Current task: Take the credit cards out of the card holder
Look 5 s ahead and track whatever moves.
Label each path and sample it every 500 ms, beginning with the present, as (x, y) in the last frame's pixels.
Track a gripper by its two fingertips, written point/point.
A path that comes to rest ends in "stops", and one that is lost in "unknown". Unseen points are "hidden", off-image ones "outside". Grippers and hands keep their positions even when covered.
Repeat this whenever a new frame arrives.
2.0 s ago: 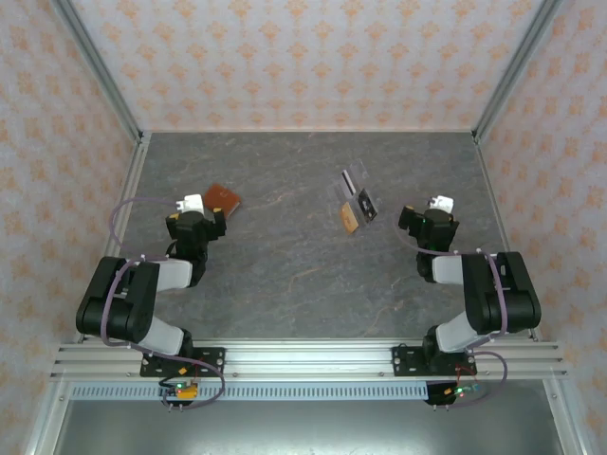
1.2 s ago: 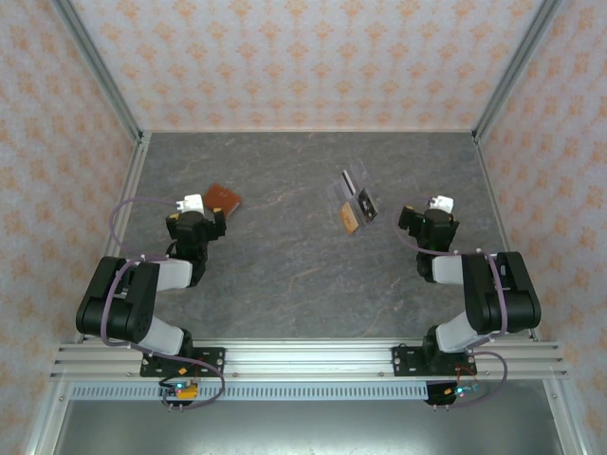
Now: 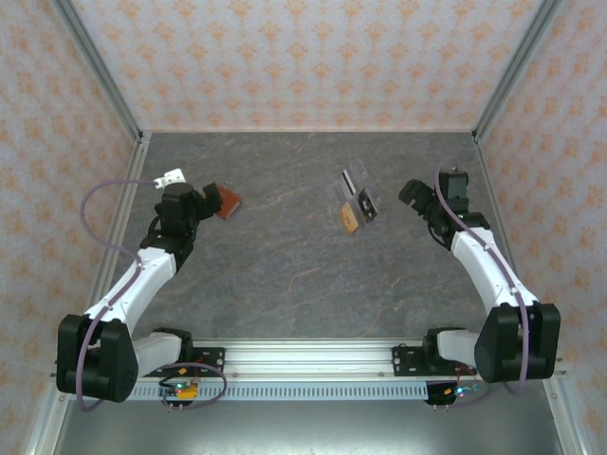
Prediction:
brown leather card holder: (221, 201) (221, 201) (221, 201) (222, 201) (224, 202) (260, 230) (268, 236) (269, 236) (271, 235) (270, 234) (262, 232)
clear acrylic stand with cards: (354, 198) (354, 198) (348, 188) stops
robot's left gripper: (175, 200)/(208, 188) (199, 206)/(231, 196) (198, 191)/(229, 180) (197, 186)/(225, 176) (212, 196)/(231, 189) (251, 220)/(270, 215) (228, 222)/(248, 212) (243, 247)/(254, 236) (254, 243)/(262, 234) (263, 238)/(269, 232) (251, 231)/(255, 230)
robot's right gripper: (410, 191)/(436, 210) (365, 210)/(384, 227) (360, 192)/(379, 207) (365, 194)/(386, 208) (367, 195)/(389, 209) (363, 196)/(385, 210) (311, 219)/(334, 224) (281, 228)/(291, 228) (284, 233)/(292, 234) (283, 233)/(291, 234) (304, 213)/(326, 218)

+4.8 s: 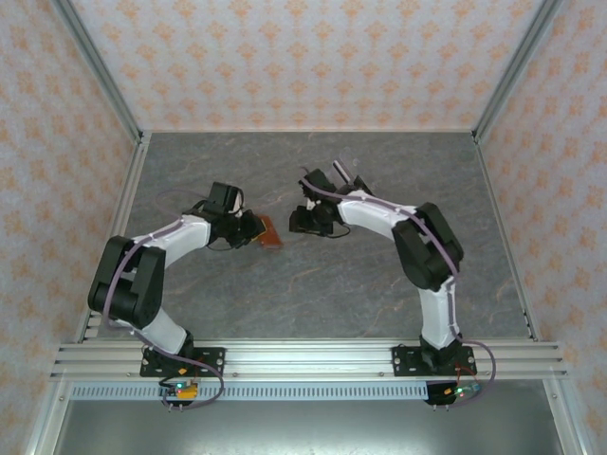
brown leather card holder: (267, 232) (253, 231) (260, 239) (263, 241) (263, 244) (263, 248) (263, 249) (264, 248) (282, 249) (296, 250) (296, 250)
robot's left gripper: (261, 233)/(264, 231) (239, 225)/(244, 225) (256, 236)/(276, 239) (228, 233)/(255, 225) (192, 243)/(222, 227) (191, 242)/(220, 224) (196, 243)/(224, 224) (194, 245)/(222, 225) (206, 247)/(234, 229) (251, 245)/(270, 233) (270, 250)/(280, 242)
robot's right gripper: (294, 229)/(308, 231) (314, 203)/(345, 208) (342, 191)/(373, 200) (303, 203)/(330, 207) (256, 221)/(281, 217) (265, 230)/(288, 221) (276, 244)/(299, 235) (259, 238)/(281, 230) (281, 243)/(302, 238) (296, 242)/(314, 240) (302, 246)/(311, 246)

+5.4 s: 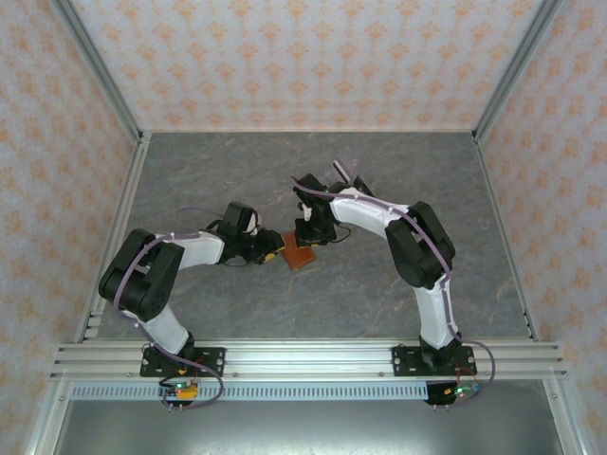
robot's left gripper: (276, 252)/(284, 246) (281, 250)/(287, 244) (284, 245)/(288, 241) (285, 242)/(287, 240) (286, 241)/(288, 239) (286, 241)/(288, 240) (285, 241)/(287, 240) (284, 242)/(287, 240) (261, 241)/(281, 227) (237, 225)/(263, 210) (240, 229)/(265, 216)
robot's right gripper: (302, 246)/(310, 245) (301, 246)/(308, 246) (301, 243)/(309, 246) (299, 237)/(315, 242) (294, 235)/(309, 240) (299, 240)/(310, 241) (309, 239)/(318, 239) (312, 239)/(320, 239) (312, 237)/(314, 237) (300, 222)/(302, 222) (299, 218)/(300, 218)

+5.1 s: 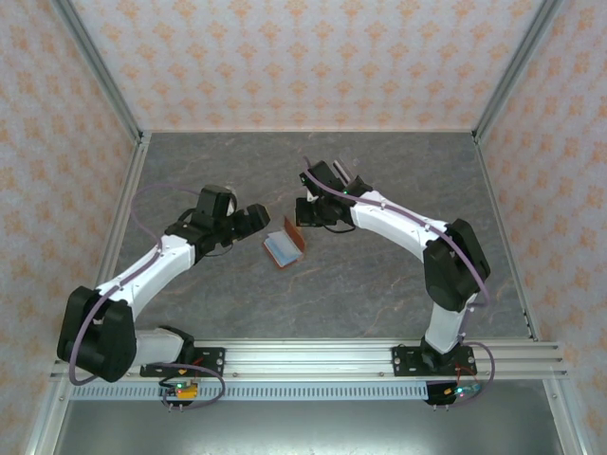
robot's left gripper: (242, 230)/(265, 217) (261, 239)/(275, 231) (281, 239)/(293, 231) (302, 233)/(310, 228) (303, 237)/(306, 235) (303, 237)/(303, 237) (274, 228)/(287, 221) (271, 238)/(283, 232) (272, 242)/(284, 236) (277, 242)/(287, 236) (285, 238)/(293, 233)
robot's right gripper: (300, 217)/(302, 217) (321, 223)/(323, 223) (326, 233)/(328, 233) (329, 238)/(332, 238) (321, 226)/(328, 227) (313, 241)/(316, 242) stops

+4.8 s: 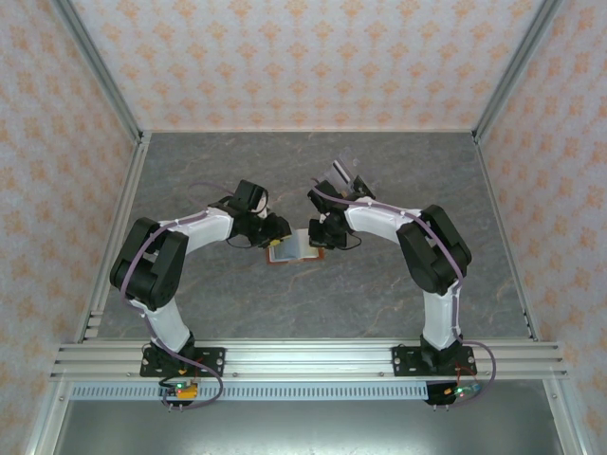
robot's left gripper: (282, 240)/(290, 235) (295, 238)/(303, 233) (306, 236)/(314, 232) (304, 239)/(314, 233) (300, 230)/(304, 227) (270, 239)/(282, 233) (270, 246)/(283, 239) (272, 246)/(285, 239) (280, 243)/(293, 236) (295, 237)/(306, 230) (300, 236)/(308, 231)
robot's right gripper: (316, 245)/(318, 246) (319, 242)/(321, 243) (320, 233)/(324, 234) (317, 234)/(320, 235) (315, 246)/(317, 247) (317, 248)/(319, 248) (316, 247)/(318, 248) (316, 247)/(318, 248) (317, 247)/(319, 248) (320, 247)/(322, 248) (316, 240)/(319, 241)

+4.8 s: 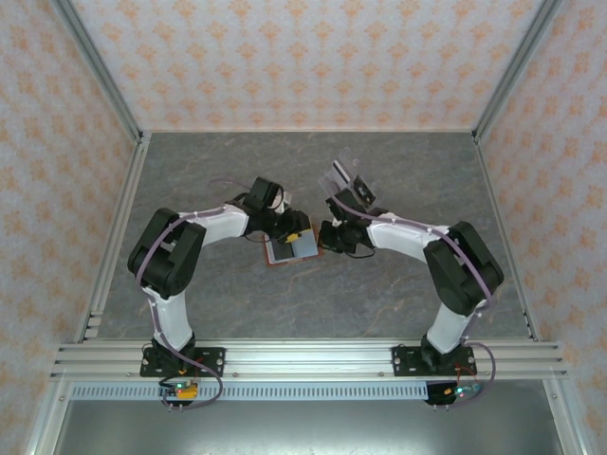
robot's left gripper: (301, 235)/(310, 229) (299, 235)/(307, 230) (272, 226)/(280, 219) (266, 244)/(270, 241) (270, 246)/(273, 244) (273, 242)/(276, 240) (275, 240)/(277, 238) (275, 239)/(277, 238) (274, 241)/(276, 240) (282, 238)/(282, 237) (282, 239)/(282, 239)
robot's right gripper: (321, 244)/(324, 244) (311, 242)/(313, 243) (303, 238)/(308, 240) (289, 234)/(295, 236) (290, 238)/(295, 239) (292, 239)/(297, 241) (294, 238)/(296, 239) (297, 239)/(297, 239) stops

